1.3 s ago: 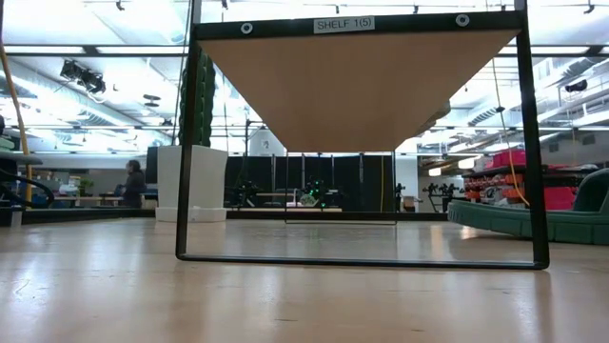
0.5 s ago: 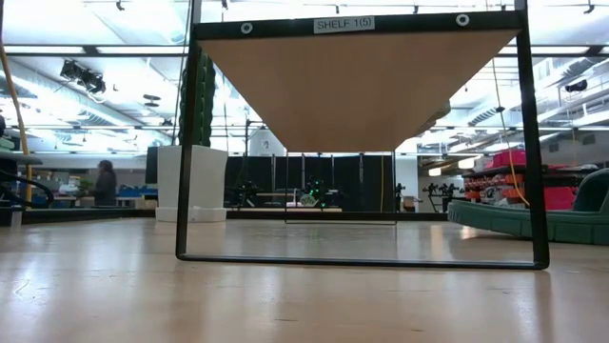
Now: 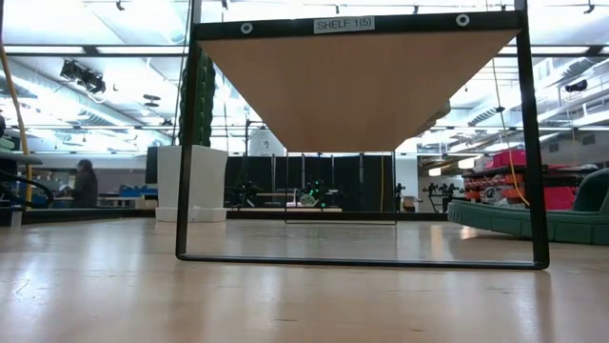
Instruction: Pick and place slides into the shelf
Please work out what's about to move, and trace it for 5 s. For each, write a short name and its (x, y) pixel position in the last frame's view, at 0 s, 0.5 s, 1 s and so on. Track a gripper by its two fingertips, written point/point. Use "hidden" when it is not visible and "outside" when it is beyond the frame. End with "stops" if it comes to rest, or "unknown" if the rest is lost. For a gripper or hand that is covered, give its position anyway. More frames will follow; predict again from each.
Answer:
green slide sandal: hidden hidden hidden hidden hidden hidden hidden hidden hidden (234, 14) (233, 26)

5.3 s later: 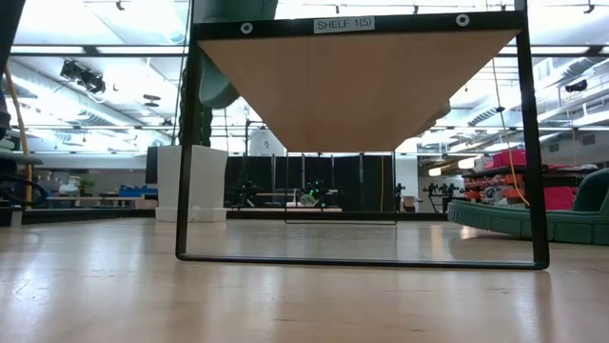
green slide sandal: (232, 33) (234, 40) (235, 46) (236, 46) (239, 46) (245, 45) (257, 45) (269, 46) (277, 46) (280, 47) (283, 47)
wooden shelf with black metal frame: (353, 111) (353, 111) (353, 111) (353, 111) (353, 111) (353, 111) (359, 109) (364, 108) stops

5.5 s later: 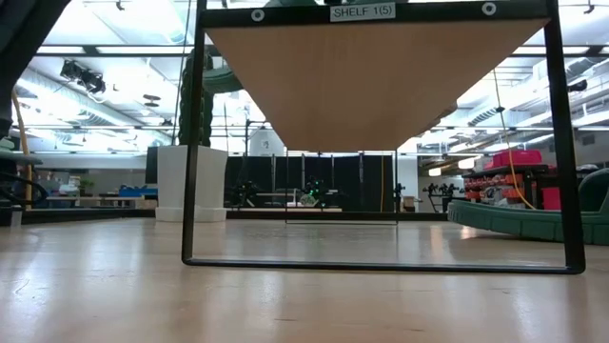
green slide sandal: (288, 47) (292, 41) (290, 34) (290, 34) (290, 34) (294, 34) (304, 34) (315, 33) (302, 37) (275, 40) (260, 41)
robot's left gripper: (399, 2)/outside outside outside outside outside outside outside stops
robot's right gripper: outside outside outside outside outside/(435, 23) (439, 16)/(423, 42) (429, 27)/(420, 44) (432, 3)/(429, 17) outside/(431, 5) (418, 15)/(419, 29) outside/(394, 11)

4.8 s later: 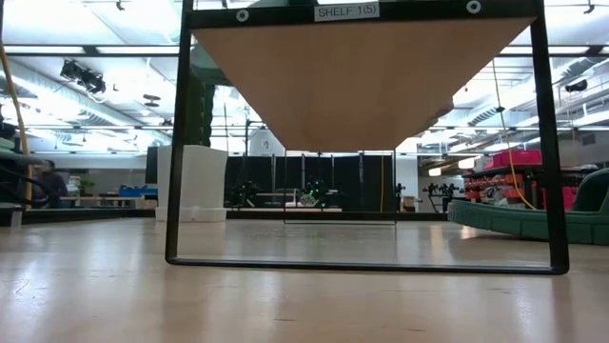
green slide sandal: (260, 41) (260, 41) (256, 44) (262, 44) (267, 45) (273, 48) (280, 52) stops
robot's right gripper: outside/(396, 13) outside/(397, 12) (387, 19)/(388, 32) (397, 22)/(401, 44) (398, 20)/(402, 47) (402, 24)/(409, 58) outside/(371, 26) (320, 36)/(323, 44) (313, 53)/(313, 54) (311, 45)/(311, 45) (307, 36)/(309, 44)

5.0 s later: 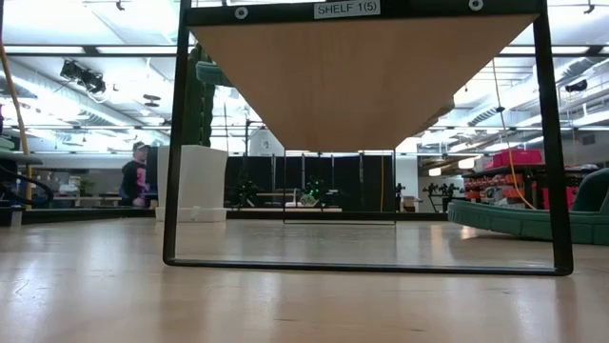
robot's left gripper: outside outside outside (183, 33)/(184, 7) (191, 56)/(201, 11) (196, 91)/(208, 47) (214, 103)/(228, 59) (229, 79)/(235, 58) (229, 61)/(233, 44) (227, 56)/(230, 44) (225, 63)/(232, 36)
robot's right gripper: (306, 26)/(309, 35) outside outside/(323, 14) outside/(328, 0) outside outside outside stops

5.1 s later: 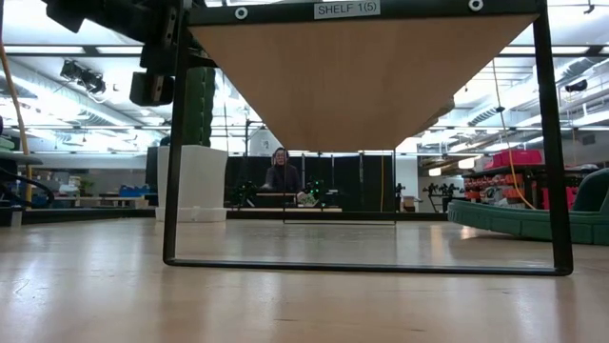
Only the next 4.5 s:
green slide sandal: (291, 44) (292, 48) (283, 56) (274, 65) (276, 61) (276, 61) (271, 69) stops
robot's left gripper: (225, 64)/(232, 34) (221, 67)/(231, 24) (214, 91)/(229, 48) (223, 94)/(237, 59) (233, 76)/(244, 41) (228, 76)/(232, 63) (218, 87)/(222, 76) (206, 106)/(222, 62) (213, 95)/(225, 61) (229, 101)/(239, 71)
robot's right gripper: outside outside outside outside outside/(429, 6) outside/(429, 1) outside outside outside outside

